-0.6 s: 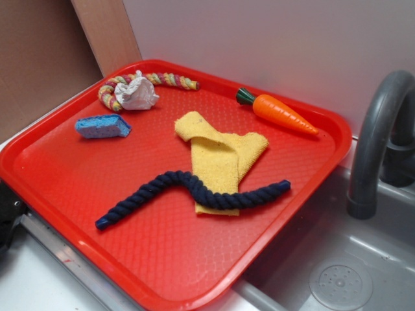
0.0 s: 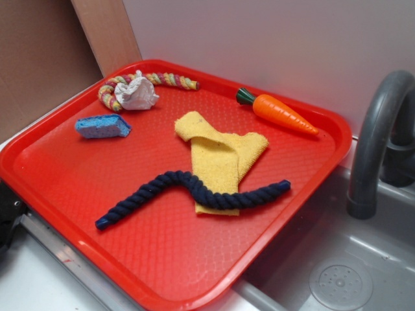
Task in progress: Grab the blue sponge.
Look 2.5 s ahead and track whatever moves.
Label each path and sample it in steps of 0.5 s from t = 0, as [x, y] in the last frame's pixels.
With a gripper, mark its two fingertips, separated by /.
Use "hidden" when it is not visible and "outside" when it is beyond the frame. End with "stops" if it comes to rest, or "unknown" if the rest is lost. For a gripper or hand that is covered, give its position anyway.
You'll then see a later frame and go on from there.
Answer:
blue sponge: [102, 126] [102, 126] [102, 127] [101, 129] [96, 132] [92, 122]
robot's right gripper: outside [27, 26]/[40, 44] [83, 81]/[78, 106] [104, 114]/[89, 139] [105, 124]/[88, 147] [100, 128]/[89, 145]

